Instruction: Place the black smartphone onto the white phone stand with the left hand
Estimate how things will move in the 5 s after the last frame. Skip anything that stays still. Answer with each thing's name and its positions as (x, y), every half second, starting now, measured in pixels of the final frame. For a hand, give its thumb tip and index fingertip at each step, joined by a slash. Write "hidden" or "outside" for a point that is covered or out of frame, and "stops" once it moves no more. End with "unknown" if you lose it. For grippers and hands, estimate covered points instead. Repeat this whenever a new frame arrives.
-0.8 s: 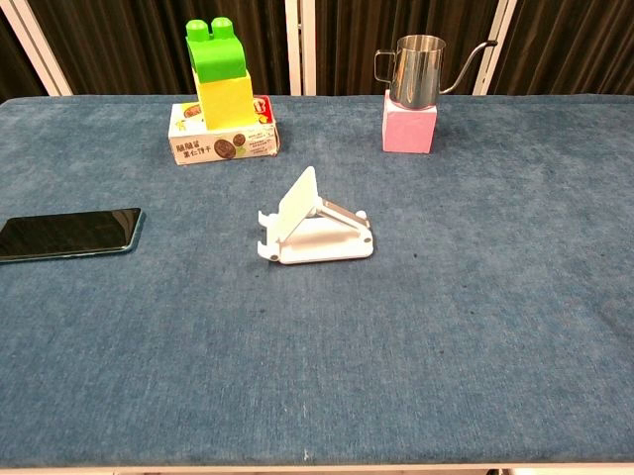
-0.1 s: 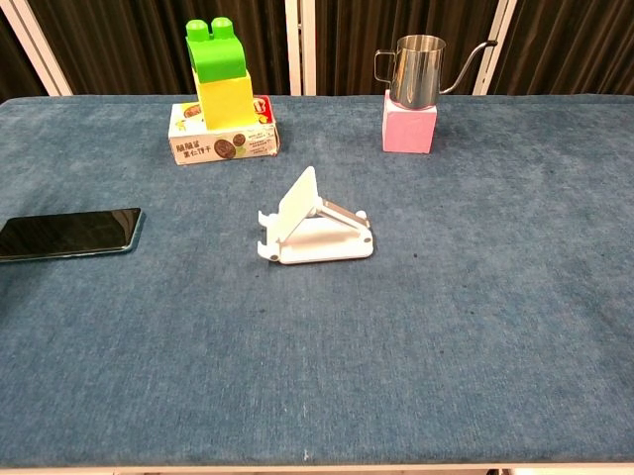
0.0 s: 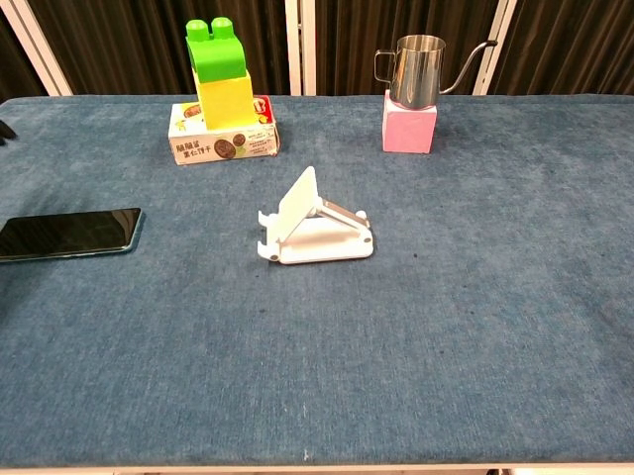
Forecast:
black smartphone: (68, 235) (68, 235) (68, 235) (72, 231) (83, 215) (125, 170) (212, 145) (269, 147) (296, 158) (305, 171) (308, 179)
left robot hand: (0, 218)/(17, 138) (54, 263)/(76, 194) (76, 267)/(94, 206) (85, 259)/(101, 207) (99, 240)/(110, 193) (140, 194)/(148, 147) (227, 166)/(235, 120) (288, 166)/(291, 123) (318, 177)/(318, 135) (327, 190)/(326, 148) (331, 202)/(318, 140)

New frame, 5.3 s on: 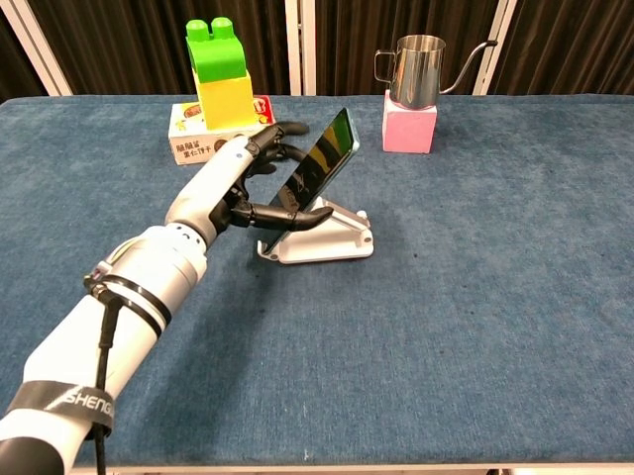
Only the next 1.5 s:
left robot hand: (333, 210)/(309, 129) (248, 205)/(232, 99) (128, 188)/(131, 74) outside

